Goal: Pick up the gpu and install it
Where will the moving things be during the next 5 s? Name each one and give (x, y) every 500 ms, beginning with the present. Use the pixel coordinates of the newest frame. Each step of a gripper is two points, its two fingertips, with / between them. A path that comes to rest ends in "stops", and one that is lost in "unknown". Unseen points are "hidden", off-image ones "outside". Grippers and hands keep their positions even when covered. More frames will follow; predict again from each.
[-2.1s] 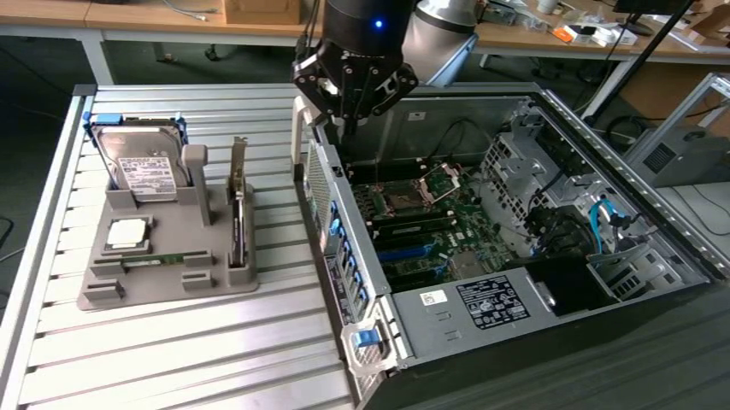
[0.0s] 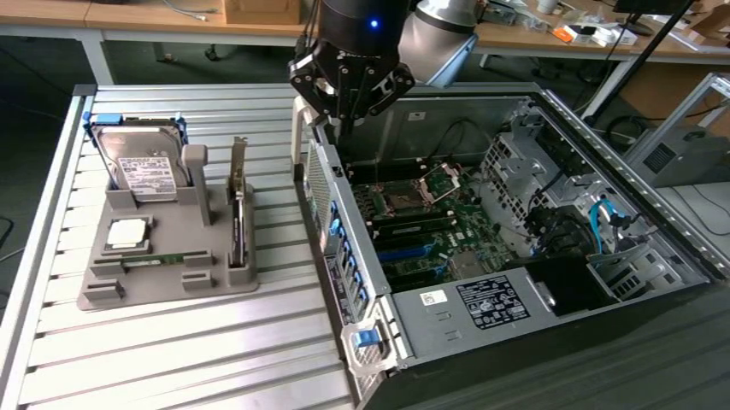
gripper: (343, 137)/(342, 137) (341, 138)/(340, 138) (340, 138)/(339, 138) (339, 138)/(338, 138) (334, 138)/(334, 138) (333, 138)/(333, 138) (325, 138)/(324, 138) (321, 139)/(320, 139) (317, 139)/(317, 139) stops

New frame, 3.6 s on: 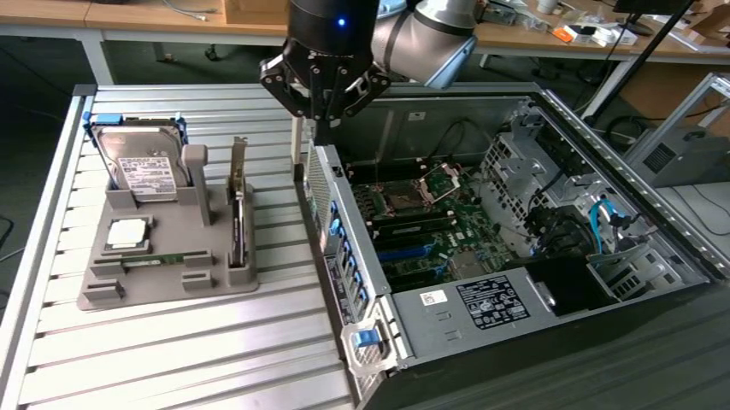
gripper: (320, 139)/(319, 139) (314, 139)/(314, 139) (312, 139)/(312, 139) (311, 139)/(311, 139) (310, 139)/(309, 139) (308, 139)/(308, 139) (307, 139)/(306, 139) (305, 140)/(304, 140) (303, 140)/(302, 140) stops

